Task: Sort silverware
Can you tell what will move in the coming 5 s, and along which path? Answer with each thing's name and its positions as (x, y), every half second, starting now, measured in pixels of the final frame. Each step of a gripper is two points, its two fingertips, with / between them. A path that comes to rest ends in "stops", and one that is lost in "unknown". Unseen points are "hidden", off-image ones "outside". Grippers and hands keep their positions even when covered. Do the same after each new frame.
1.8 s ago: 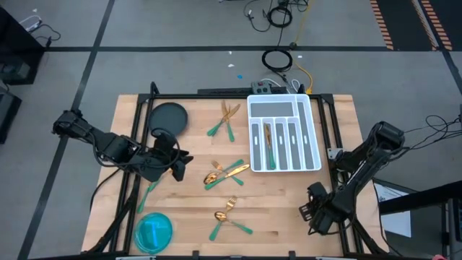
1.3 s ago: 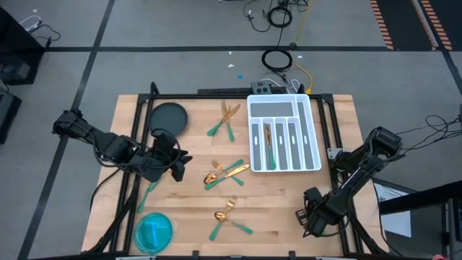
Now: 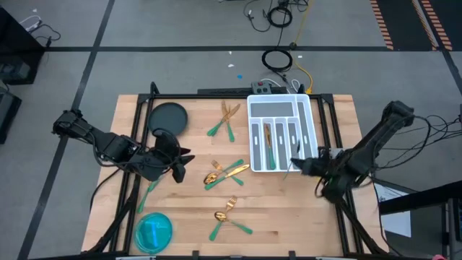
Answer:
gold spoon with green handle: (292, 160) (304, 149) (307, 146) (309, 149) (309, 152) (310, 155) (304, 160) (300, 163) (299, 162) (298, 161) (297, 156)
robot's left gripper: (191, 151)/(195, 157) (197, 148)/(201, 154) (252, 126)/(252, 130) (284, 132)/(282, 134) (299, 132)/(297, 135) (301, 135)/(298, 138) (303, 140)/(300, 144) (303, 144)/(300, 148) (303, 145)/(300, 149) (302, 145)/(302, 145) (302, 141)/(302, 141)
robot's right gripper: (292, 159)/(292, 159) (305, 143)/(305, 143) (307, 144)/(307, 144) (307, 150)/(307, 150) (310, 151)/(310, 151) (308, 156)/(308, 156) (303, 162)/(303, 162) (299, 164)/(299, 164) (294, 164)/(294, 164) (296, 162)/(296, 162) (296, 158)/(295, 158)

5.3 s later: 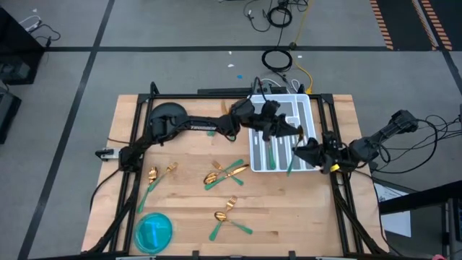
gold spoon with green handle: (295, 149) (287, 137) (265, 133) (260, 136) (259, 141) (258, 146) (258, 148) stops
robot's left gripper: (300, 132)/(300, 132) (286, 123)/(286, 123) (258, 117)/(258, 117) (255, 127)/(255, 127) (255, 131)/(255, 131) (255, 133)/(256, 133) (255, 134)/(256, 134) (258, 137)/(260, 138) (254, 133)/(260, 135) (234, 91)/(241, 95) (220, 101)/(226, 105)
robot's right gripper: (294, 152)/(293, 149) (301, 143)/(299, 139) (302, 141)/(301, 137) (301, 143)/(300, 138) stops

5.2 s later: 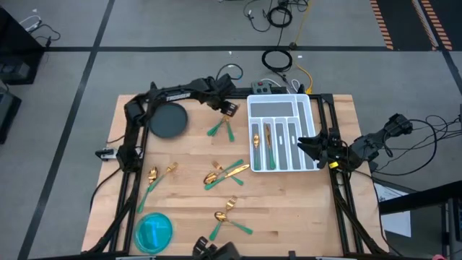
gold fork with green handle: (221, 121) (221, 121) (221, 121) (222, 121) (223, 119) (224, 118) hidden hidden (251, 121) (254, 120) (254, 118)
robot's left gripper: (221, 106)/(227, 109) (222, 111)/(228, 115) (219, 117)/(223, 121) (224, 121)/(224, 122) (223, 118)/(223, 118) (238, 116)/(238, 116) (244, 124)/(244, 125) (240, 112)/(240, 113) (256, 120)/(256, 121) (254, 114)/(254, 114) (255, 114)/(255, 114)
robot's right gripper: (298, 144)/(298, 139) (298, 144)/(298, 140) (298, 144)/(298, 140) (298, 144)/(298, 140) (299, 137)/(301, 134) (303, 126)/(305, 126) (286, 127)/(288, 128) (281, 124)/(280, 126) (278, 125)/(277, 127) (276, 129)/(276, 132) (275, 132)/(275, 135)

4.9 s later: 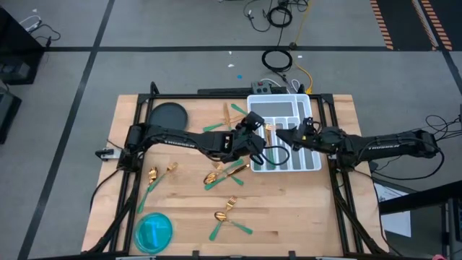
gold fork with green handle: (253, 117) (255, 120) (256, 120) (255, 119) (255, 119) (255, 119) (256, 123) (256, 123) (262, 116) (282, 129) (295, 138)
robot's left gripper: (254, 114)/(254, 114) (256, 118)/(256, 118) (257, 118)/(257, 118) (258, 117)/(258, 117) (258, 118)/(258, 118) (258, 118)/(258, 118) (261, 120)/(260, 121) (258, 118)/(254, 123) (243, 120)/(239, 126) (229, 119)/(227, 128) (225, 119)/(225, 128)
robot's right gripper: (275, 131)/(276, 134) (276, 129)/(276, 132) (275, 131)/(275, 133) (275, 133)/(275, 135) (275, 131)/(275, 132) (275, 132)/(275, 133) (275, 133)/(275, 133) (275, 131)/(275, 131) (282, 121)/(282, 121) (307, 113)/(307, 113) (308, 119)/(308, 119)

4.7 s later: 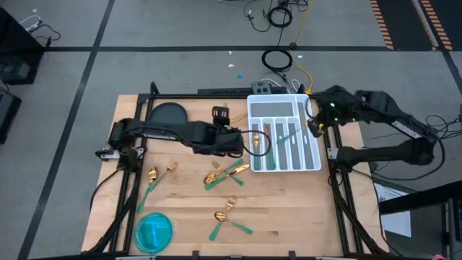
gold fork with green handle: (292, 134) (297, 140) (284, 140) (287, 143) (284, 144) (281, 144) (281, 147) (281, 147) (281, 147) (281, 147) (280, 142)
robot's right gripper: (313, 121)/(313, 121) (301, 123)/(301, 123) (288, 119)/(288, 119) (287, 123)/(287, 123) (282, 124)/(282, 124) (280, 125)/(280, 125) (281, 131)/(281, 131) (280, 128)/(280, 127) (279, 130)/(279, 126) (280, 131)/(280, 126) (283, 123)/(283, 117)

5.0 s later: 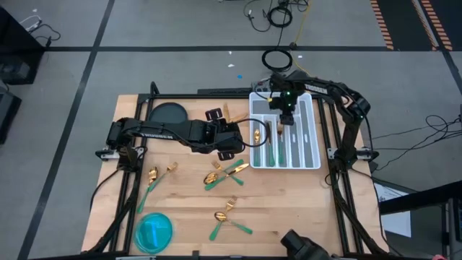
robot's left gripper: (227, 124)/(230, 133) (225, 117)/(229, 126) (217, 138)/(219, 146) (165, 151)/(172, 155) (160, 164)/(168, 168) (159, 167)/(166, 171) (161, 171)/(168, 175) (157, 165)/(164, 170) (161, 168)/(167, 172) (164, 171)/(168, 174) (166, 173)/(166, 173)
robot's right gripper: (283, 123)/(283, 117) (285, 111)/(286, 104) (307, 111)/(310, 102) (312, 113)/(315, 104) (311, 112)/(315, 104) (311, 112)/(315, 105) (311, 112)/(315, 105) (304, 112)/(309, 105) stops

